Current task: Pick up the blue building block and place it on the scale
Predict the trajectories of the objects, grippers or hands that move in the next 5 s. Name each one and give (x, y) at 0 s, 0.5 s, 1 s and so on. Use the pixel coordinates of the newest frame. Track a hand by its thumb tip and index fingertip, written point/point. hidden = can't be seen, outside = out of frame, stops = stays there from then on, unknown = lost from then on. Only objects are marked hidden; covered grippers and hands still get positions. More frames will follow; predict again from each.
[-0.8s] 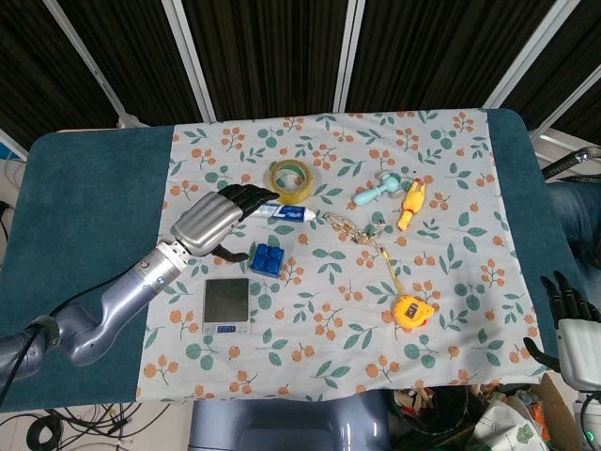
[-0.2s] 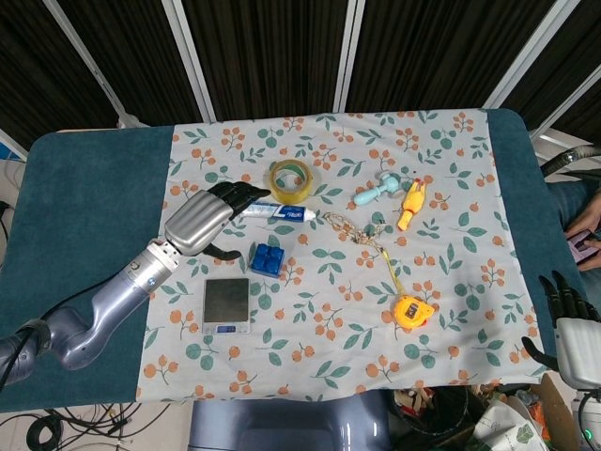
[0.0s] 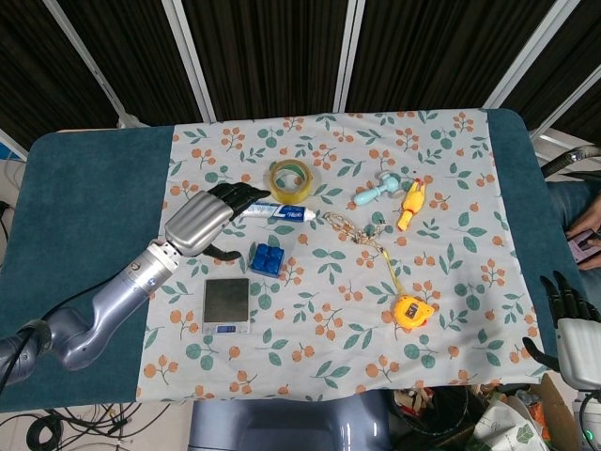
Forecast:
left robot hand: (240, 254)/(270, 193) (233, 261)/(262, 196) (191, 305)/(216, 264) (164, 343)/(188, 303) (175, 357)/(199, 319) (183, 364)/(208, 328) (185, 365)/(208, 331) (184, 364)/(208, 330) (184, 363)/(209, 329) stops
human hand: (592, 231)/(566, 236) (595, 227)/(578, 232) (595, 228)/(571, 233) (595, 228)/(569, 235) (596, 228)/(574, 233) (595, 227)/(570, 234) (596, 227)/(579, 231) stops

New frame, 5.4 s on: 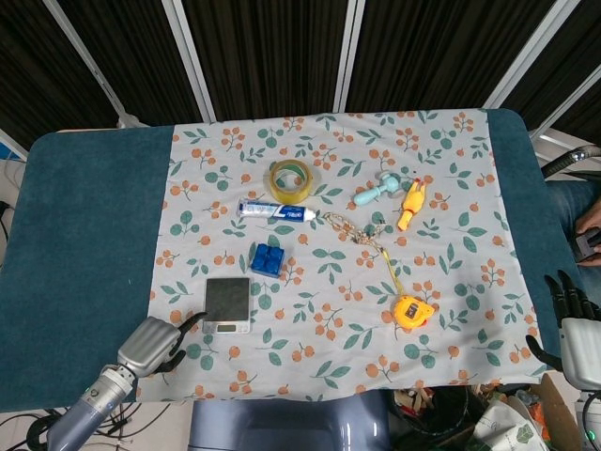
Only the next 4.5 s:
blue building block: (268, 260) (268, 260) (268, 260) (268, 260) (267, 260) (267, 257) (254, 265) (229, 294) stops
left robot hand: (184, 351)/(207, 313) (207, 300)/(226, 238) (233, 268)/(257, 210) (249, 278)/(282, 225) (257, 278)/(292, 231) (262, 271)/(291, 234) (247, 282)/(277, 242) (216, 310)/(253, 271) (211, 314)/(254, 271) (208, 310)/(257, 257)

